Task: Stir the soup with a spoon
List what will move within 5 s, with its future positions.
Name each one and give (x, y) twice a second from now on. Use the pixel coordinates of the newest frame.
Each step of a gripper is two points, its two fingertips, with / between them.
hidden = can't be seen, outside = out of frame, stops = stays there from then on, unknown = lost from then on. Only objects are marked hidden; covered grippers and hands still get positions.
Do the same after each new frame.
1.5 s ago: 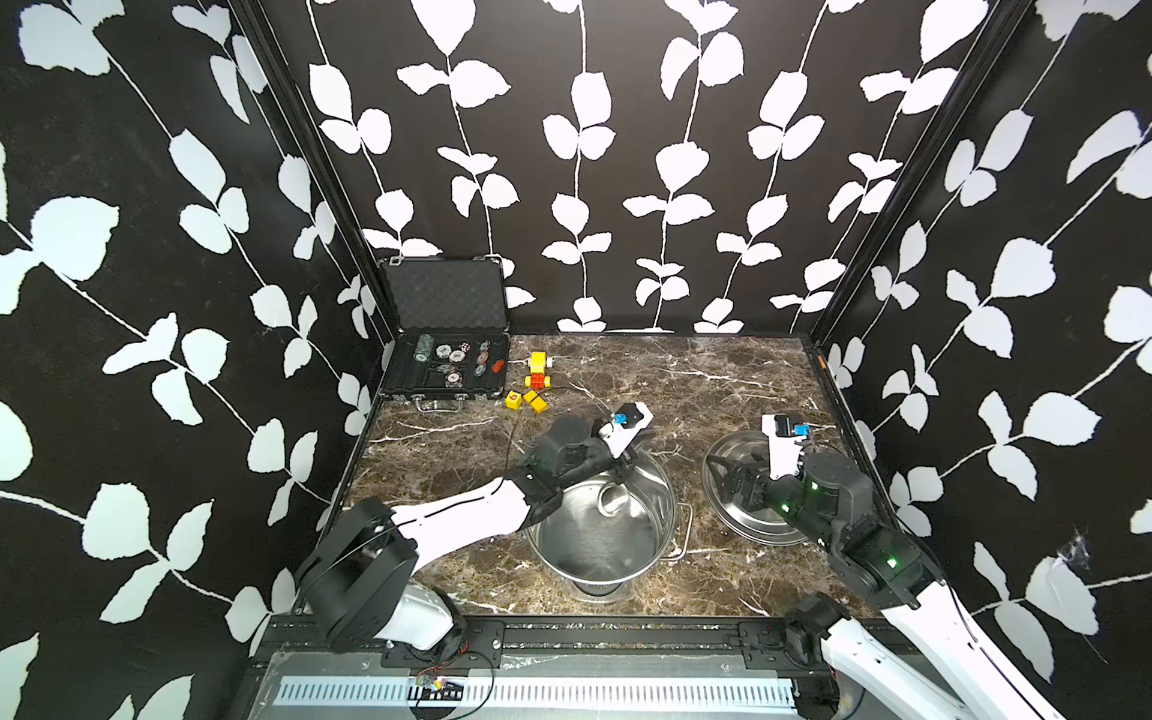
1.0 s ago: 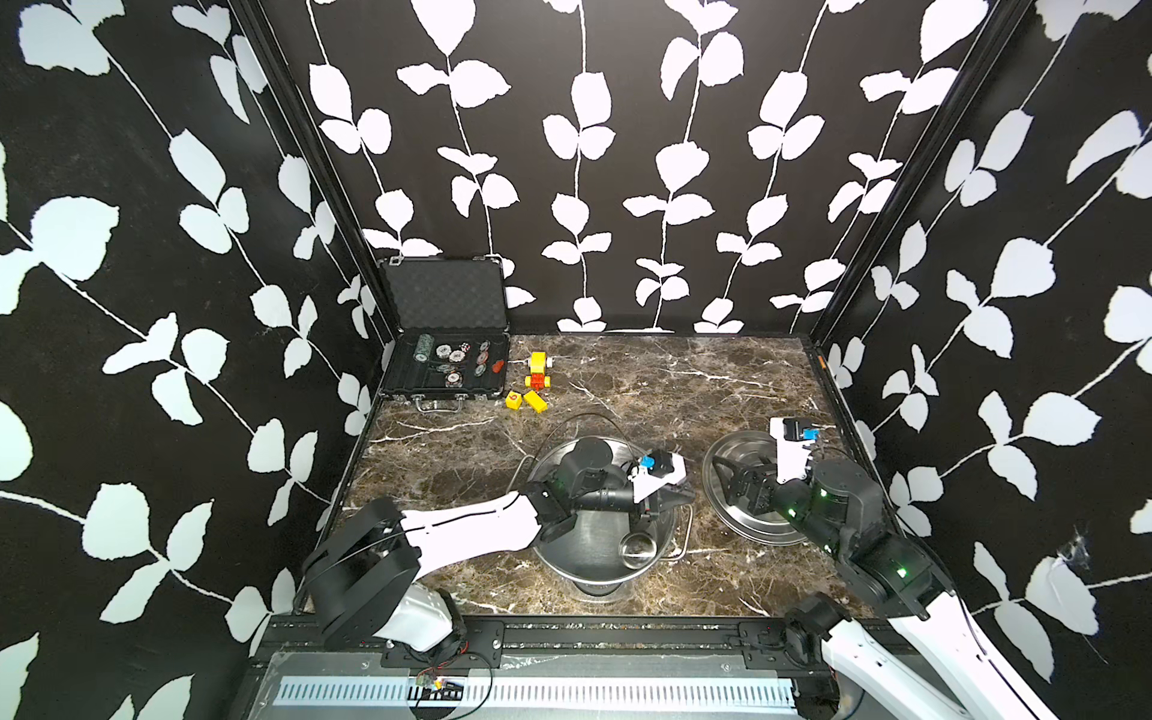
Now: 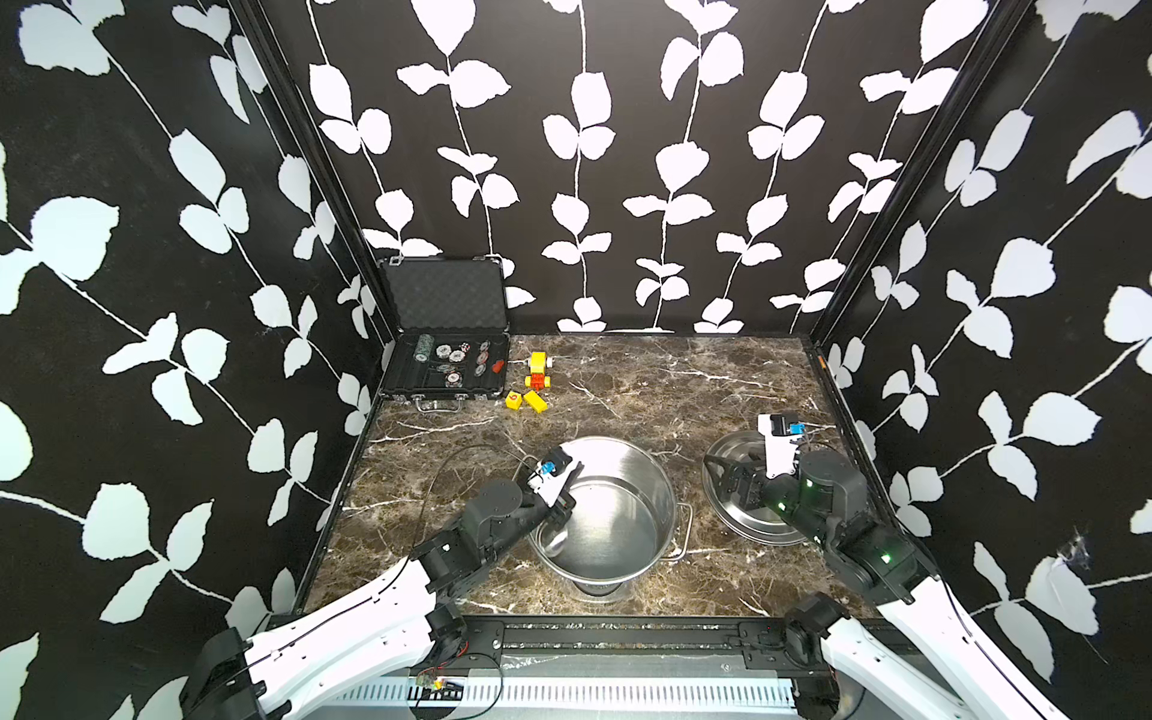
metal ladle with white handle: (556, 520) (602, 508) (648, 497) (608, 532) (572, 519) (581, 499) (615, 512) (615, 530) (576, 530) (583, 496) (635, 472)
left gripper: (567, 515)/(556, 515) (611, 501)/(600, 503) (655, 488)/(644, 491) (617, 525)/(606, 528) (583, 516)/(572, 517) (591, 494)/(580, 495) (623, 506)/(612, 508) (624, 525)/(612, 527) (586, 527)/(575, 527) (592, 492)/(582, 493) (643, 463)/(632, 466)

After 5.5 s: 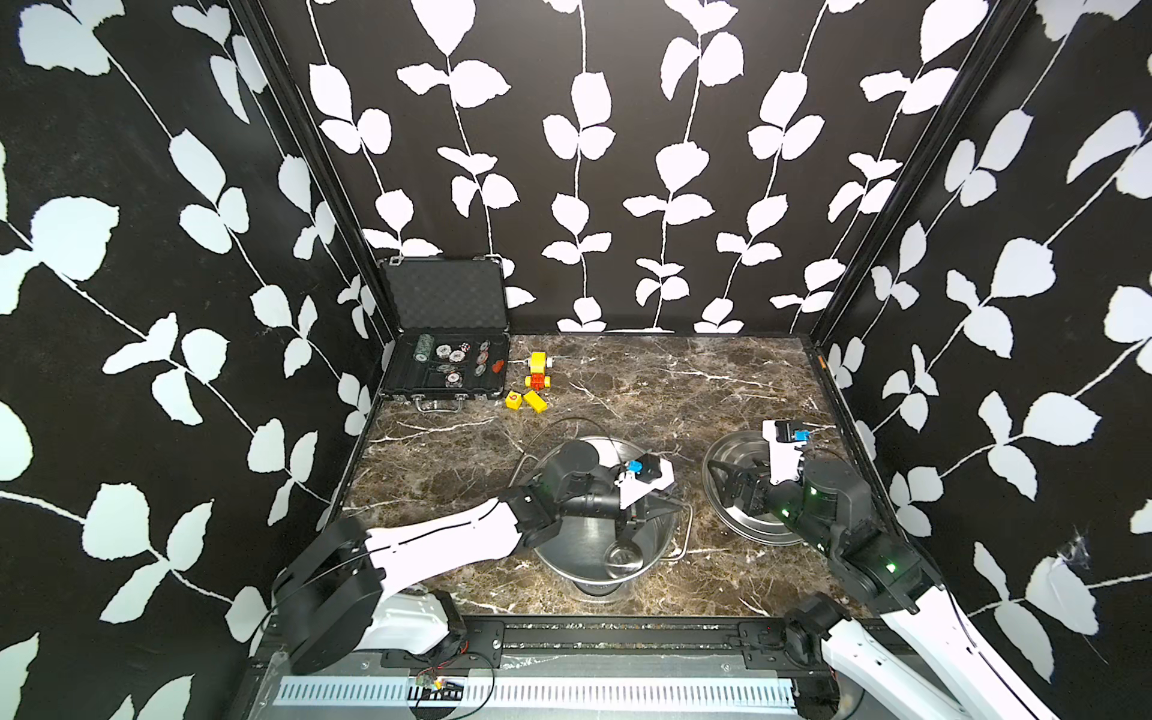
metal ladle with white handle: (630, 526) (625, 507) (620, 488) (619, 494) (623, 536) (578, 540) (599, 500) (628, 478) (623, 524) (577, 529) (578, 488)
left gripper: (639, 515)/(628, 518) (633, 496)/(623, 500) (628, 477)/(617, 481) (627, 484)/(615, 487) (632, 527)/(619, 531) (589, 536)/(578, 536) (607, 493)/(597, 496) (634, 468)/(623, 472) (630, 516)/(620, 519) (587, 527)/(576, 527) (589, 484)/(578, 485)

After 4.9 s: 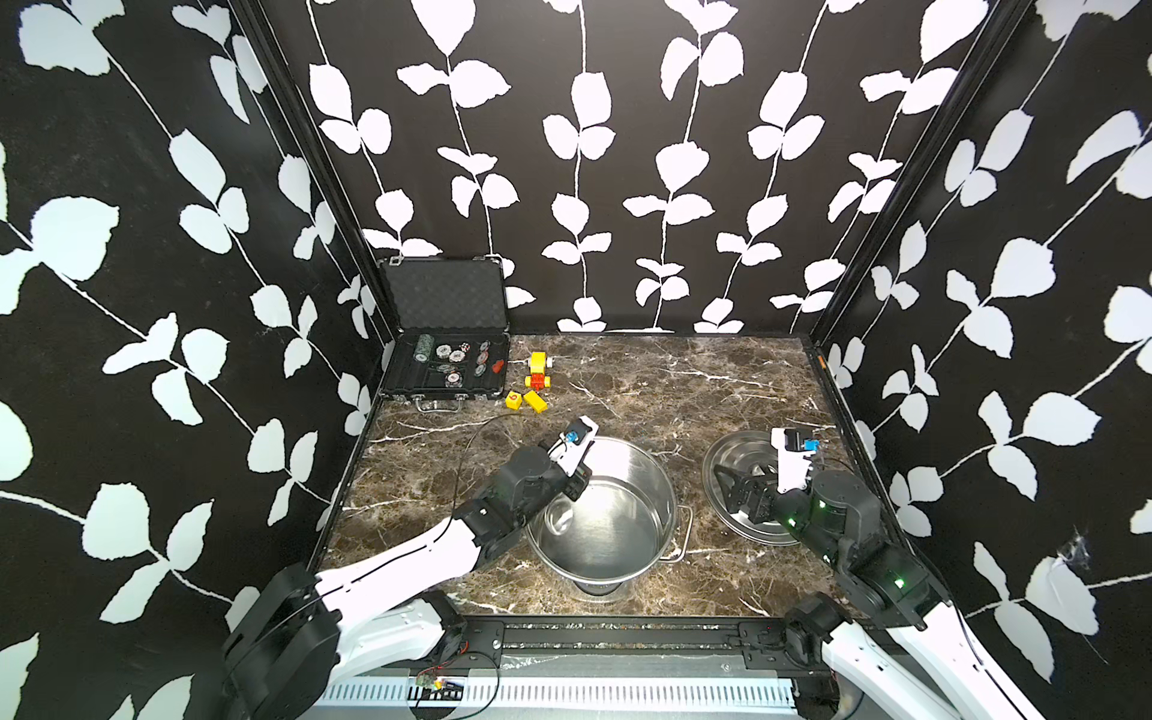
metal ladle with white handle: (569, 491) (617, 476) (628, 508) (595, 537) (573, 512) (606, 494) (612, 498) (618, 501) (614, 497) (607, 491) (618, 483)
left gripper: (580, 488)/(569, 488) (625, 468)/(614, 471) (636, 502)/(625, 505) (605, 532)/(593, 533) (586, 508)/(575, 508) (621, 491)/(610, 495) (628, 514)/(620, 519) (636, 537)/(630, 544) (635, 540)/(630, 547) (633, 537)/(631, 551) (638, 522)/(636, 546)
right gripper: (715, 466)/(731, 509) (721, 468)/(735, 512) (722, 469)/(736, 514) (717, 466)/(732, 511) (715, 465)/(729, 510) (707, 461)/(718, 501) (668, 463)/(674, 489) (629, 464)/(630, 476) (602, 470)/(602, 478) (592, 469)/(592, 478) (604, 460)/(605, 469)

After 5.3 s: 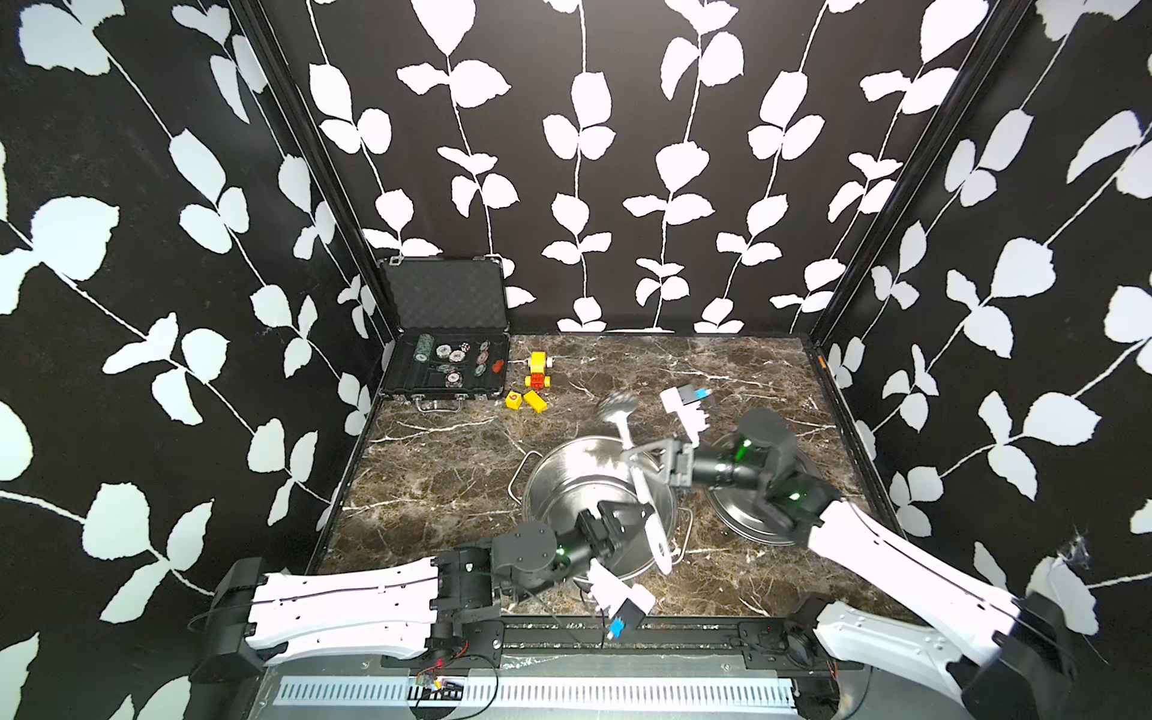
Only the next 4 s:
metal ladle with white handle: (639, 477) (715, 457) (680, 486) stops
left gripper: (648, 506)/(637, 531) (592, 418)/(581, 434) (509, 407)/(491, 414) (433, 442)/(412, 451) (448, 443)/(434, 454) (470, 442)/(463, 455) (491, 441)/(491, 455) stops
right gripper: (625, 452)/(626, 463) (707, 432)/(711, 445) (666, 461)/(668, 470) (661, 461)/(663, 471) (688, 463)/(690, 477) (718, 466)/(719, 482) (747, 468)/(749, 488) (738, 443)/(738, 466) (736, 436)/(736, 459)

